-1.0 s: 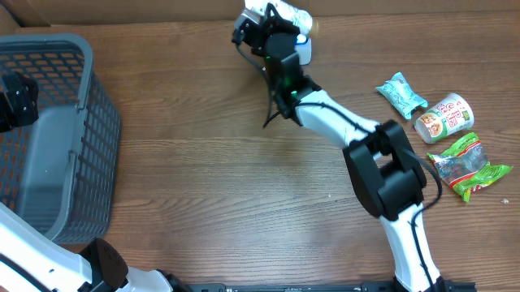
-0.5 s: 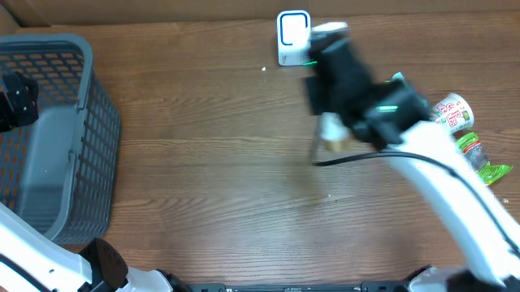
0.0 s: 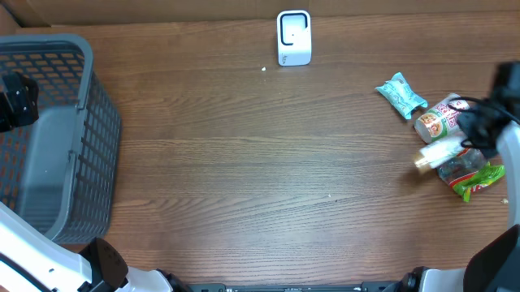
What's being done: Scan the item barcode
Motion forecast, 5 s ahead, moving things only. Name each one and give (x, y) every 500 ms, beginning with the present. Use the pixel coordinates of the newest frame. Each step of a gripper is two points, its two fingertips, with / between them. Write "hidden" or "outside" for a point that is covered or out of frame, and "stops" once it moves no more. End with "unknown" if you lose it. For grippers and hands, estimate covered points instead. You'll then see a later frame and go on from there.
robot's left gripper: outside/(30, 87) outside/(30, 87) outside/(30, 87) outside/(30, 87) outside/(30, 87) outside/(30, 87) outside/(30, 87) outside/(30, 87) outside/(30, 87) outside/(35, 89) (110, 98)/(162, 104)
robot's right gripper: (473, 132)/(474, 133) (469, 119)/(492, 155) (457, 112)/(490, 142) (432, 158)/(474, 176) (458, 146)/(517, 155) (425, 142)/(485, 133) (380, 165)/(426, 152) (376, 171)/(420, 159) stops

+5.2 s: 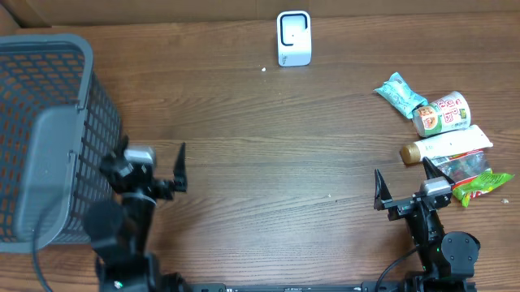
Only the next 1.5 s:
robot's left gripper: (130, 138)/(178, 143) (155, 168)/(199, 174) (151, 168)/(195, 172) (151, 168)/(195, 172)

